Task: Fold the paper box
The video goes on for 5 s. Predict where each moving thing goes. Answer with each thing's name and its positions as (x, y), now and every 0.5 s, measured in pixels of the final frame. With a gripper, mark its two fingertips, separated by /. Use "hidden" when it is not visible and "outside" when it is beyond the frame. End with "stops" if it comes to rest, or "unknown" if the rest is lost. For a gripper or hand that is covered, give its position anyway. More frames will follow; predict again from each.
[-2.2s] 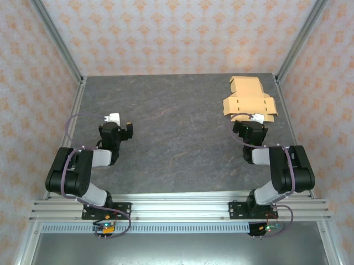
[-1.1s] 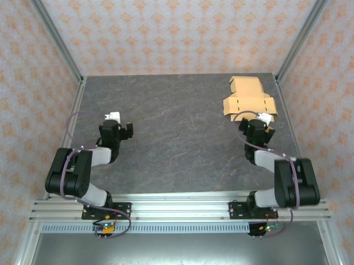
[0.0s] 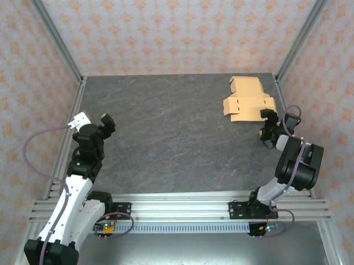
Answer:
yellow cardboard box: (249, 100) (249, 100) (248, 99) (249, 98) (247, 95) (243, 98) (222, 109) (208, 119) (207, 120) (199, 116) (185, 109)
robot's left gripper: (84, 127)/(104, 116) (85, 131)/(105, 120) (86, 132)/(105, 120) (85, 131)/(104, 120) (86, 131)/(105, 120) (100, 129)/(116, 118) (105, 131)/(120, 120) (114, 135)/(129, 123) (129, 138)/(143, 128) stops
robot's right gripper: (261, 113)/(261, 129) (261, 109)/(260, 122) (262, 108)/(260, 119) (261, 111)/(260, 120) (262, 110)/(262, 110) (256, 96)/(256, 96) (212, 112)/(212, 112) (190, 127)/(199, 124) (232, 129)/(243, 136) (180, 128)/(184, 133) (183, 116)/(194, 120)

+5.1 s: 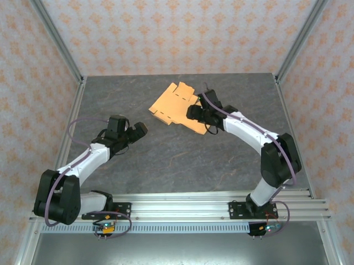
yellow cardboard box: (183, 108) (186, 109) (188, 111) (186, 119) (183, 127) (181, 133) (183, 133) (186, 132) (188, 130) (191, 128) (192, 126)
robot's left gripper: (129, 139)/(144, 129) (131, 140)/(146, 130) (131, 140)/(146, 130) (134, 138)/(148, 128) (147, 130)/(150, 128) (158, 125)/(158, 125) (168, 122)/(168, 122) (161, 124)/(161, 124) (157, 123)/(163, 123) (151, 126)/(161, 127) (146, 131)/(156, 131)
robot's right gripper: (190, 113)/(202, 116) (184, 130)/(194, 127) (183, 130)/(184, 130) (173, 135)/(182, 136) (188, 121)/(197, 124) (185, 110)/(193, 124) (184, 102)/(189, 116) (189, 106)/(190, 111) (188, 107)/(188, 107) (191, 116)/(191, 116) (184, 108)/(184, 108)

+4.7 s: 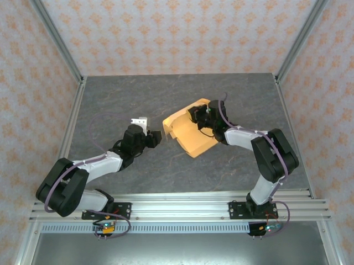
yellow cardboard box: (192, 127) (192, 126) (193, 126) (194, 127) (191, 131) (187, 136) (180, 140) (180, 142) (179, 144) stops
robot's left gripper: (150, 131)/(159, 132) (148, 127)/(157, 127) (163, 129)/(171, 130) (162, 134)/(171, 135) (166, 131)/(173, 133) (165, 129)/(171, 130) (166, 128)/(167, 128) stops
robot's right gripper: (188, 111)/(188, 111) (182, 112)/(182, 112) (184, 113)/(184, 113) (185, 115)/(185, 115) (183, 116)/(183, 116) (181, 119)/(181, 119) (177, 124)/(177, 125) (191, 126)/(194, 132) (202, 111)/(214, 116) (179, 122)/(190, 122) (178, 126)/(185, 126)

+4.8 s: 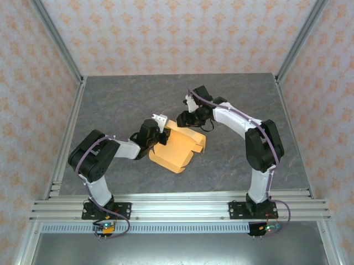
yellow cardboard box: (177, 146) (177, 146) (176, 145) (173, 143) (170, 141) (171, 140) (174, 139) (177, 138) (178, 138) stops
robot's left gripper: (167, 128)/(169, 129) (168, 129)/(169, 129) (167, 128)/(168, 128) (163, 128)/(164, 128) stops
robot's right gripper: (178, 125)/(186, 125) (181, 129)/(188, 129) (204, 126)/(215, 124) (198, 137)/(206, 131) (187, 136)/(190, 133) (181, 132)/(187, 128) (187, 121)/(190, 120) (194, 119)/(196, 119) (191, 121)/(199, 121) (193, 122)/(206, 117) (190, 130)/(198, 123)

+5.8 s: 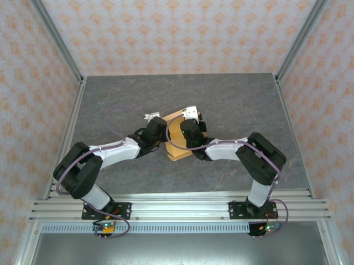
yellow cardboard box: (183, 134) (182, 132) (181, 127) (181, 123) (181, 120) (195, 113) (197, 114) (191, 130) (194, 133) (195, 128) (193, 118)
robot's left gripper: (165, 130)/(166, 130) (164, 127)/(165, 127) (160, 126)/(160, 126) (159, 125)/(160, 125) (158, 127)/(163, 123) (149, 120)/(166, 112) (158, 126)/(173, 128) (164, 123)/(177, 131) (171, 126)/(180, 129) (176, 128)/(181, 128) (171, 122)/(176, 119)
robot's right gripper: (192, 113)/(197, 113) (188, 116)/(199, 111) (205, 116)/(215, 122) (197, 126)/(203, 137) (193, 130)/(193, 130) (210, 121)/(210, 121) (217, 118)/(217, 118) (212, 127)/(212, 127) (214, 129)/(214, 129) (212, 126)/(215, 123) (227, 120)/(237, 123)

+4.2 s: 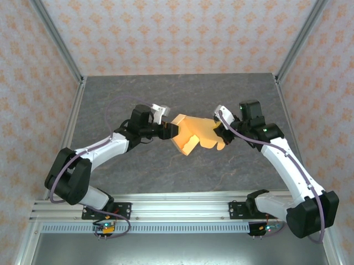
yellow cardboard box: (196, 133) (194, 124) (192, 115) (194, 114) (194, 113) (196, 116) (196, 118) (196, 119) (196, 119) (197, 113) (198, 107)
robot's left gripper: (175, 127)/(181, 129) (174, 125)/(179, 124) (170, 122)/(175, 118) (173, 121)/(179, 118) (173, 122)/(178, 118) (174, 125)/(179, 122) (175, 125)/(180, 122) (175, 125)/(181, 122) (175, 126)/(181, 123) (177, 126)/(182, 122) (179, 119)/(183, 114)
robot's right gripper: (214, 128)/(214, 128) (214, 122)/(226, 116) (215, 135)/(223, 141) (199, 129)/(203, 134) (194, 128)/(196, 131) (192, 135)/(194, 136) (191, 137)/(192, 137) (191, 137)/(194, 137) (192, 138)/(195, 139) (195, 131)/(204, 134) (213, 130)/(217, 141)

